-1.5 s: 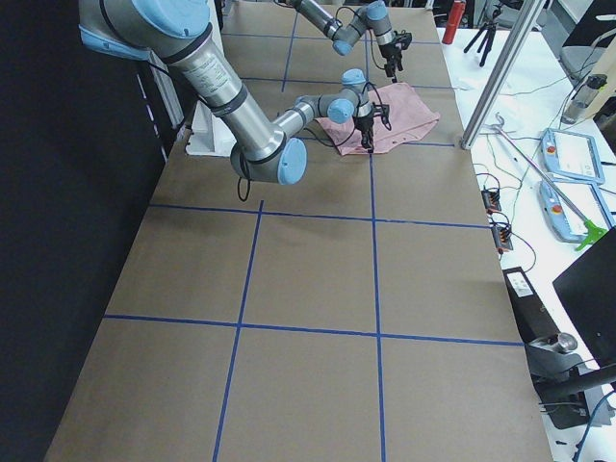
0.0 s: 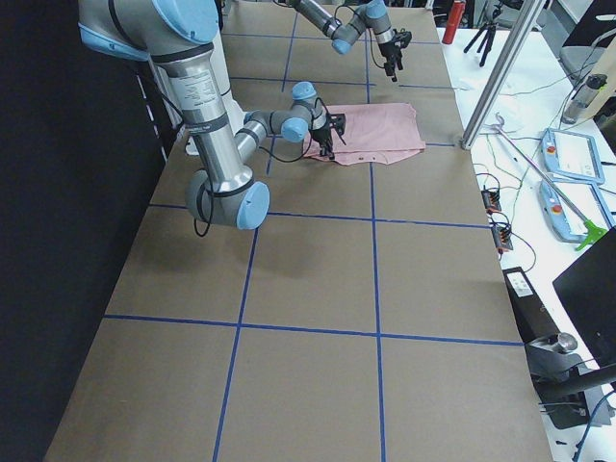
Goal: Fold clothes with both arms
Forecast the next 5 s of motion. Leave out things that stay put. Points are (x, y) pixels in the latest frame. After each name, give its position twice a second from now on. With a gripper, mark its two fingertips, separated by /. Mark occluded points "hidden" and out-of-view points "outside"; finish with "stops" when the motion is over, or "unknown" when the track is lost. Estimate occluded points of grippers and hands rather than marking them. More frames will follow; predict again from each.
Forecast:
pink shirt: (366, 134) (360, 136) (354, 138) stops
robot's left gripper: (400, 73)/(394, 83) (400, 73)/(394, 84) (392, 75)/(387, 85) (351, 88)/(347, 95) (315, 93)/(313, 98) (305, 103)/(305, 108) (299, 108)/(300, 112) (294, 110)/(295, 115) (294, 113)/(294, 114) (295, 111)/(295, 113) (295, 108)/(297, 113)
robot's right gripper: (334, 159)/(334, 159) (316, 163)/(316, 164) (312, 157)/(311, 166) (307, 151)/(305, 169) stops

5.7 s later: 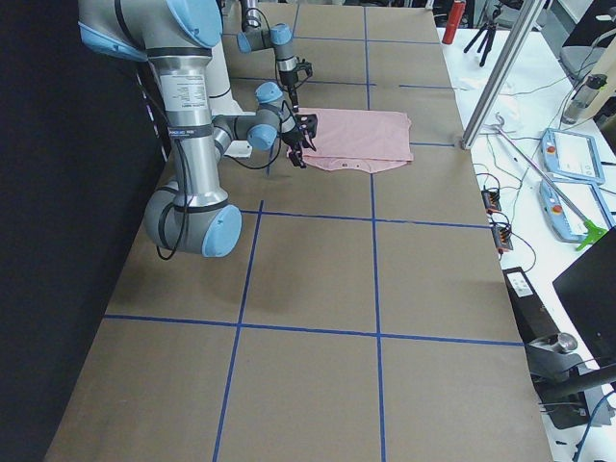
robot's right gripper: (307, 149)/(304, 167) (307, 149)/(304, 167) (302, 143)/(297, 160) (298, 142)/(292, 154) (298, 142)/(293, 153) (298, 145)/(293, 155) (298, 146)/(292, 156) (298, 146)/(292, 156) (297, 147)/(292, 157) (296, 149)/(292, 156) (296, 149)/(294, 152)

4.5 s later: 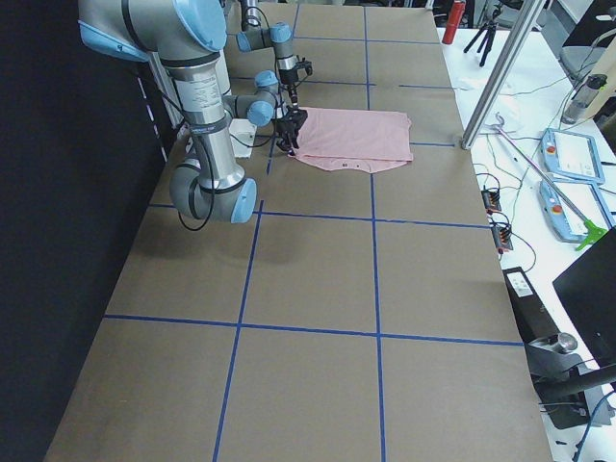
pink shirt: (351, 139) (352, 139) (350, 137) (347, 136) (325, 134) (323, 137) stops
robot's left gripper: (296, 112)/(296, 112) (296, 112)/(296, 112) (296, 112)/(296, 112) (289, 94)/(289, 94) (279, 67)/(279, 67) (291, 78)/(291, 79) (319, 84)/(319, 84) (335, 92)/(335, 92) (345, 103)/(345, 103) (347, 103)/(347, 105) (349, 91)/(347, 100)
robot's right gripper: (296, 149)/(292, 156) (296, 149)/(295, 152) (298, 149)/(297, 150) (293, 133)/(293, 134) (272, 117)/(272, 117) (286, 124)/(286, 124) (315, 129)/(314, 129) (333, 137)/(333, 138) (342, 146)/(342, 147) (346, 148)/(344, 151) (340, 133)/(337, 146)

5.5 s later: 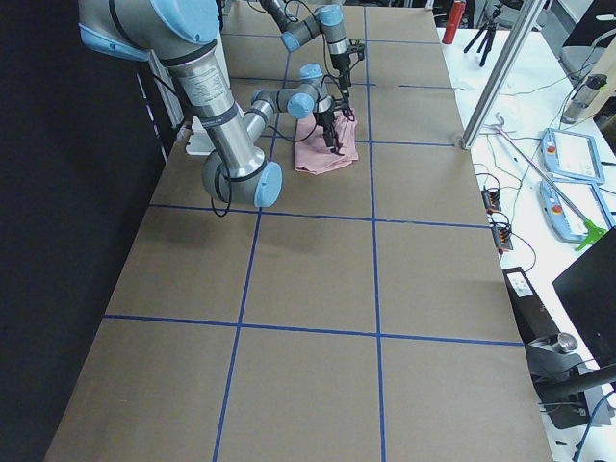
robot's left gripper: (349, 89)/(347, 99) (349, 89)/(347, 99) (347, 93)/(345, 104) (334, 109)/(333, 121) (337, 115)/(337, 127) (362, 101)/(362, 114) (375, 83)/(374, 95) (375, 45)/(369, 57) (377, 15)/(370, 27) (373, 10)/(367, 21) outside/(366, 11)
robot's right gripper: (334, 139)/(334, 152) (361, 154)/(361, 166) (388, 154)/(390, 167) (389, 146)/(390, 161) (388, 147)/(390, 162) (387, 150)/(389, 165) (382, 152)/(384, 168) (383, 165)/(388, 183) (389, 204)/(400, 226) (379, 242)/(389, 268) (350, 289)/(355, 319)

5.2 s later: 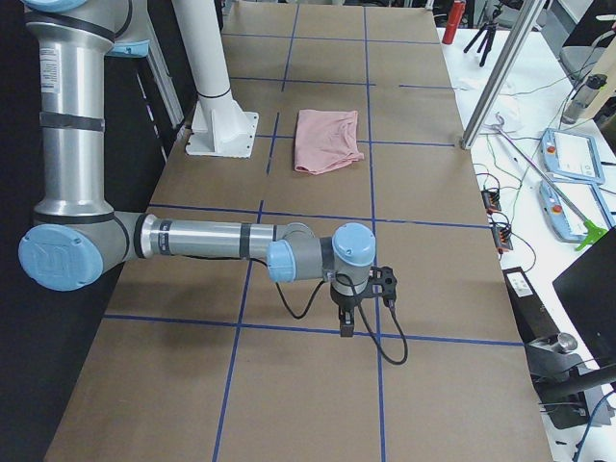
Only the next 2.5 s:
robot's left gripper: outside/(363, 4) outside outside stops
robot's right gripper: (343, 298)/(345, 330) (337, 307)/(334, 341) (325, 315)/(319, 349) (315, 315)/(309, 350) (317, 309)/(312, 343) (316, 309)/(311, 343)

